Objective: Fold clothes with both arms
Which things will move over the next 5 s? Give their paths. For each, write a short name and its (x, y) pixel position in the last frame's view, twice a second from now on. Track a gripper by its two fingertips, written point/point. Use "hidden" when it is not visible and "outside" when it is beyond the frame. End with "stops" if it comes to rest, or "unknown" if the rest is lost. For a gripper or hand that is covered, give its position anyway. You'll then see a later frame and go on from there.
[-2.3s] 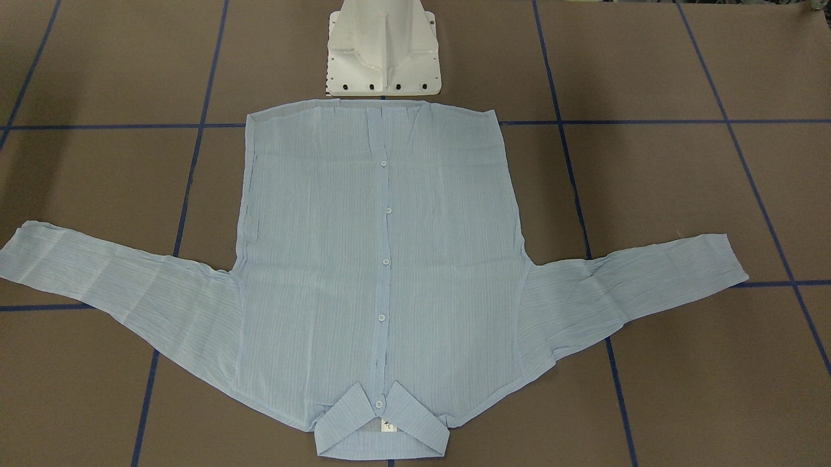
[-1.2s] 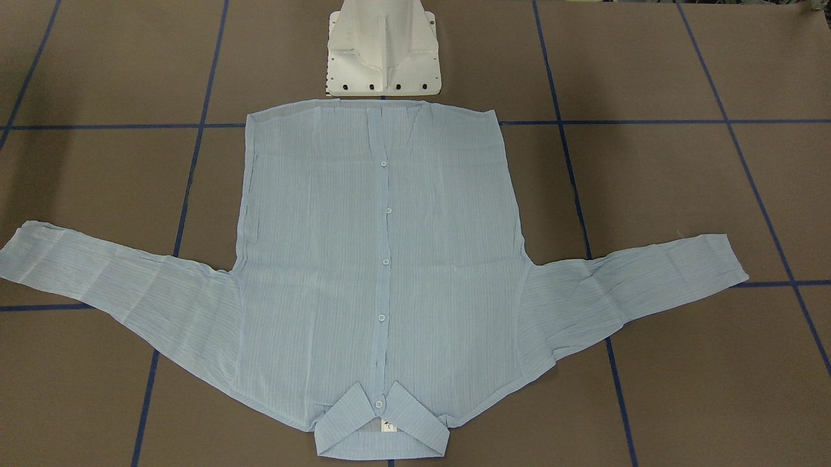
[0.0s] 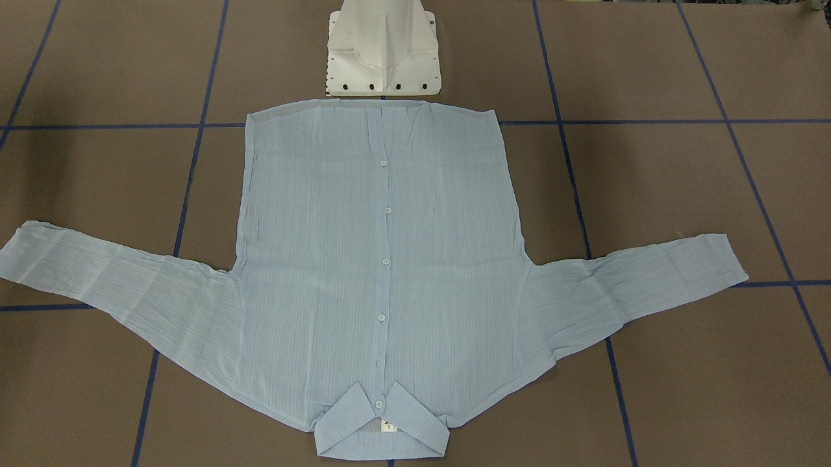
light blue button-up shirt: (373, 280) (373, 280) (373, 280) (373, 280) (373, 280) (373, 280) (375, 280) (383, 280) (391, 279) (398, 279) (402, 279)
robot's right gripper: outside outside (0, 258)/outside (5, 258)/outside (6, 261)/outside outside (3, 271)/(3, 271) (31, 269)/(31, 269) (173, 295)/(173, 295) (323, 305)/(323, 305) (413, 281)/(413, 281)

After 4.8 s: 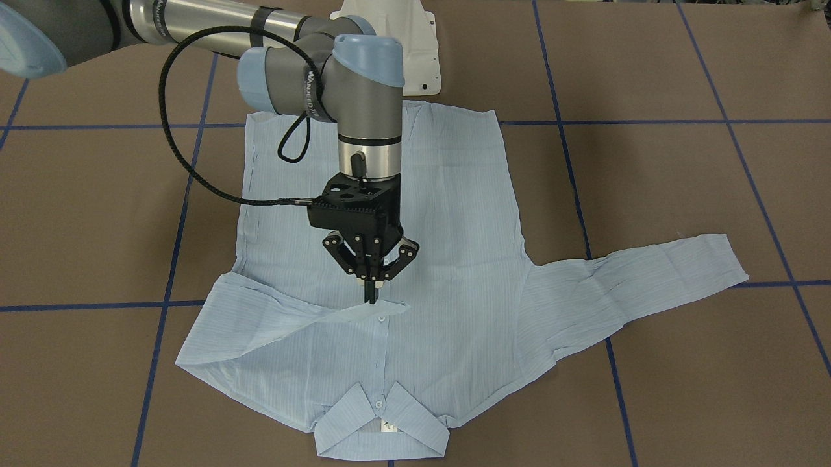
robot's left gripper: outside outside outside outside outside outside/(820, 184) (801, 231)/(755, 215) (754, 234)/(726, 228) (740, 234)/(718, 231) stops
robot's right gripper: (386, 296)/(386, 296) (434, 267)/(434, 267) (485, 271)/(452, 269) (491, 280)/(432, 277) (377, 309)/(316, 313) (155, 277)/(89, 295) (51, 240)/outside (45, 232)/outside stops

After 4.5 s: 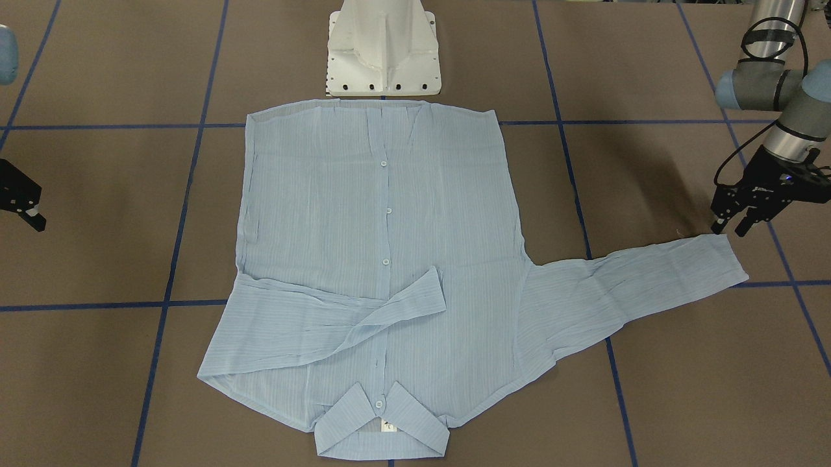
light blue button-up shirt: (404, 279) (404, 279) (404, 279) (404, 279) (404, 279) (403, 279) (403, 279) (393, 278) (383, 278) stops
robot's left gripper: (736, 235)/(714, 232) (734, 236)/(712, 234) (732, 237)/(709, 235) (725, 236)/(705, 233) (718, 235)/(708, 234) (705, 230)/(705, 230) (682, 233)/(682, 233) (586, 251)/(586, 251) (454, 260)/(454, 260) (367, 264)/(367, 264) (322, 245)/(322, 245)

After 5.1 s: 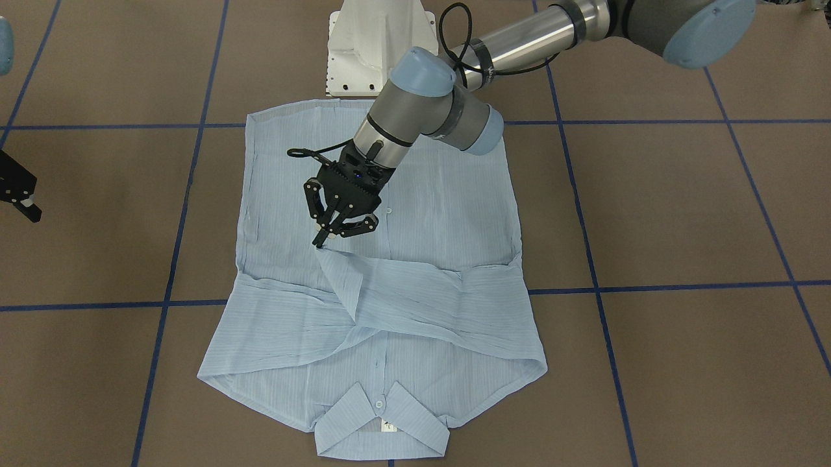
robot's left gripper: (318, 245)/(317, 244) (308, 241)/(290, 230) (347, 249)/(304, 220) (426, 231)/(384, 205) (497, 175)/(456, 154) (509, 129)/(472, 117) (509, 114)/(476, 109) (494, 113)/(485, 111) stops
robot's right gripper: (37, 219)/outside (38, 219)/outside (63, 215)/outside (169, 180)/(114, 190) (224, 145)/(176, 148) (232, 128)/(187, 130) (227, 123)/(183, 126) (229, 122)/(186, 125) stops

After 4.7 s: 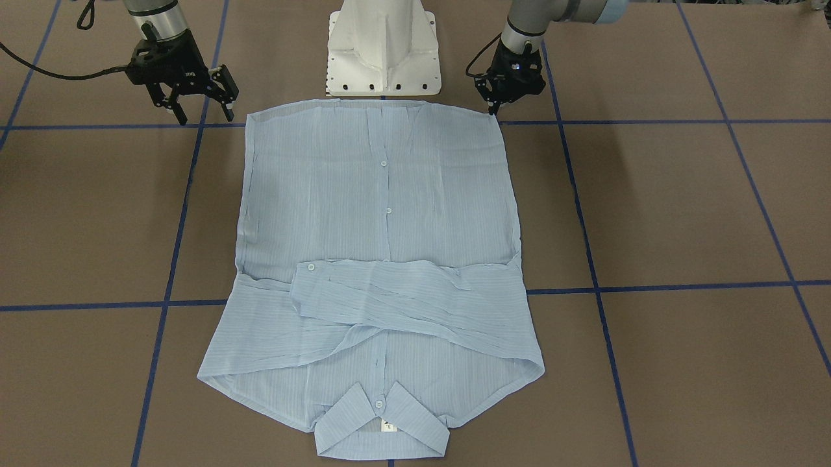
light blue button-up shirt: (377, 276) (377, 276) (377, 276) (377, 276) (377, 276) (377, 276) (377, 276) (376, 275) (376, 272) (376, 257) (376, 227)
robot's left gripper: (492, 114)/(491, 114) (489, 113)/(489, 113) (487, 115)/(487, 115) (485, 117)/(485, 117) (484, 115)/(484, 115) (484, 115)/(484, 115) (485, 115)/(484, 115) (485, 115)/(485, 115) (482, 109)/(482, 109) (479, 59)/(478, 59) (485, 0)/(485, 0)
robot's right gripper: (230, 121)/(187, 125) (236, 118)/(193, 122) (245, 116)/(207, 119) (253, 118)/(228, 119) (256, 121)/(238, 122) (256, 122)/(239, 123) (261, 121)/(246, 122) (254, 124)/(252, 124) (254, 117)/(254, 117) (250, 65)/(250, 65) (248, 19)/(248, 19)

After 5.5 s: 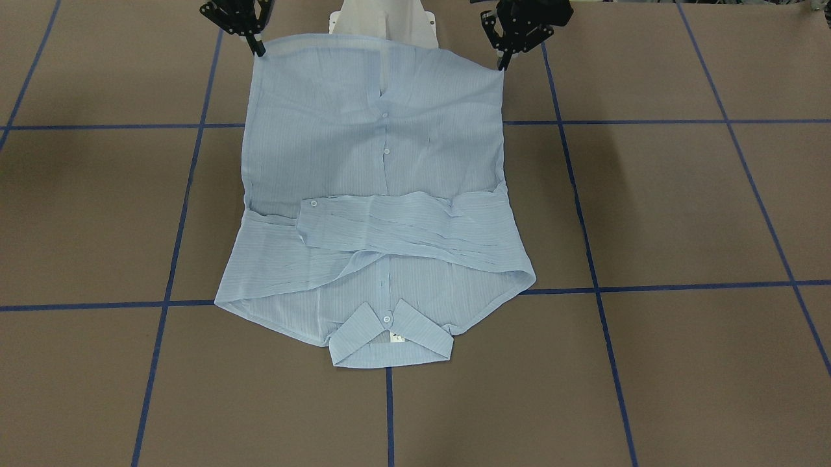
light blue button-up shirt: (377, 198) (377, 222) (378, 245) (378, 256) stops
robot's left gripper: (501, 58)/(501, 58) (488, 125)/(488, 125) (509, 170)/(508, 170) (529, 248)/(528, 248) (539, 280)/(539, 280) (542, 287)/(542, 286) (541, 286)/(541, 286) (542, 287)/(542, 287) (540, 278)/(514, 273) (532, 225)/(489, 213) (518, 184)/(480, 173)
robot's right gripper: (261, 56)/(261, 56) (304, 96)/(304, 96) (286, 151)/(286, 151) (268, 227)/(268, 227) (243, 261)/(242, 261) (225, 272)/(225, 272) (223, 288)/(223, 288) (221, 291)/(221, 291) (238, 288)/(207, 286) (246, 284)/(195, 280) (247, 283)/(196, 279)

